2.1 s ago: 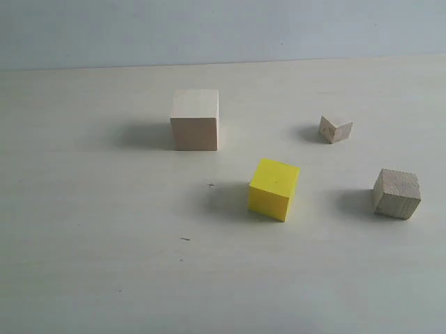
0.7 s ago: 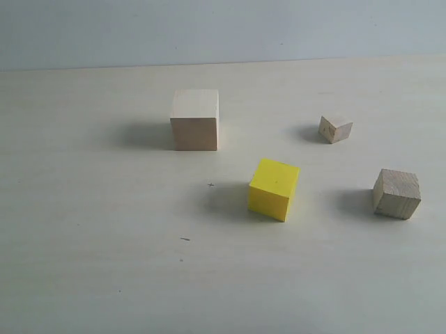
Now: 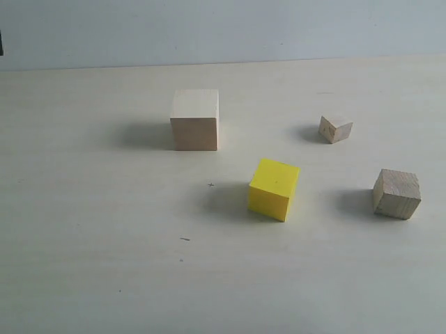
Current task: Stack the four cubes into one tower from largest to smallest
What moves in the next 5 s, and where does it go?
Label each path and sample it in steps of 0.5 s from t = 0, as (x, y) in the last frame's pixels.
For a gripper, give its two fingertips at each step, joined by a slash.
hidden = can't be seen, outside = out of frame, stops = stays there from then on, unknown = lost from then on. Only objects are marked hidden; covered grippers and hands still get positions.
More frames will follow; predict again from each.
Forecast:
robot's left gripper: outside (1, 16)/(1, 16) (37, 52)/(90, 44) (83, 69)/(142, 50) (105, 84)/(162, 60) (143, 61)/(202, 46) (159, 83)/(216, 80) (164, 91)/(219, 88) (169, 103)/(223, 102) (173, 112)/(226, 111) (176, 115)/(220, 114)

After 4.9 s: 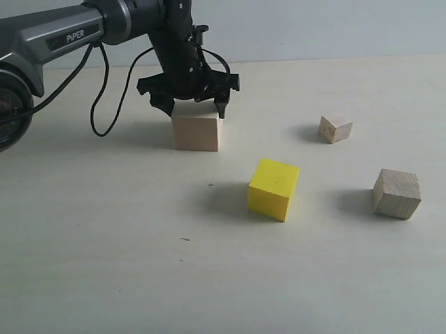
large wooden cube: (197, 120) (194, 124) (203, 129) (203, 136) (201, 144) (196, 153) (189, 165) stops
robot's left gripper: (177, 115)/(220, 113) (172, 120)/(217, 119) (183, 127)/(228, 121) (195, 131)/(241, 128) (176, 143)/(224, 142) (168, 150)/(218, 148) (164, 160)/(215, 158) (164, 159)/(215, 158) (163, 159)/(215, 158) (163, 173)/(215, 172) (160, 174)/(217, 171)

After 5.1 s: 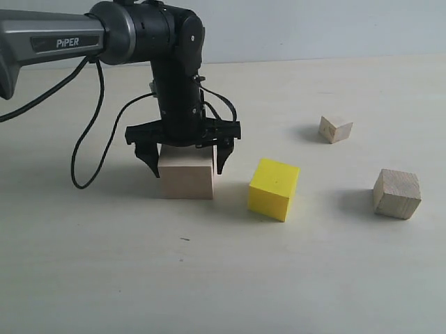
robot's left gripper: (161, 173)/(217, 170) (157, 151)/(215, 149) (149, 142)/(208, 141) (149, 140)/(208, 140) (150, 110)/(202, 112) (149, 39)/(150, 39) outside outside stops
robot's right gripper: outside outside outside outside outside outside outside outside outside (385, 59)/(385, 59) (379, 78)/(385, 75)

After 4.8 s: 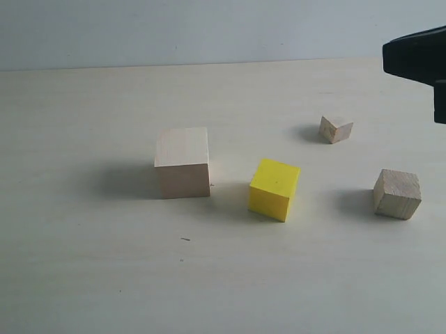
yellow cube: (274, 189) (274, 189) (274, 189) (274, 189) (274, 189) (274, 189) (274, 189) (274, 190) (273, 191) (275, 189) (269, 134)
robot's right gripper: (385, 58)/(385, 58) (359, 165)/(399, 131) (328, 151)/(370, 117) (289, 162)/(331, 132) (270, 132)/(309, 103) (269, 159)/(293, 125) (272, 187)/(288, 152) (270, 200)/(285, 166) (267, 205)/(283, 171) (266, 202)/(279, 174) (257, 144)/(274, 117)

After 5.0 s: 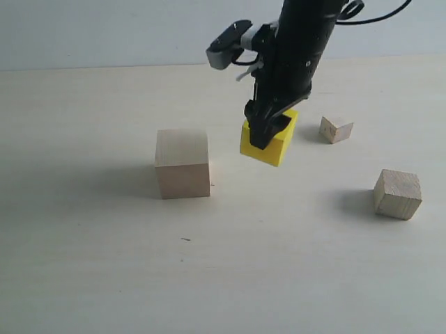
yellow cube: (269, 134) (243, 87) (225, 92) (207, 103) (190, 114) (184, 112) (179, 111) (176, 113) (178, 114) (181, 119) (182, 125)
robot's right gripper: (257, 144)/(274, 117) (239, 102)/(246, 70) (222, 106)/(226, 75) (193, 113)/(212, 87) (168, 114)/(203, 94) (161, 97)/(206, 92) (154, 106)/(201, 105) (149, 109)/(197, 108) (152, 113)/(199, 111) (155, 111)/(202, 111) (158, 120)/(203, 120)

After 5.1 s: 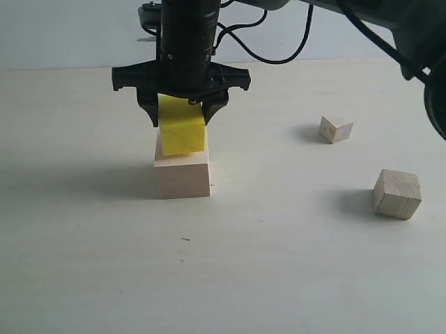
robot's right gripper: (158, 121)/(204, 120) (160, 127)/(205, 126) (160, 127)/(204, 127) (153, 129)/(198, 129) (162, 123)/(205, 120) (158, 122)/(209, 119) (156, 85)/(209, 84) (222, 48)/(225, 47) (237, 77)/(237, 76) (231, 114)/(231, 114) (217, 118)/(217, 118)

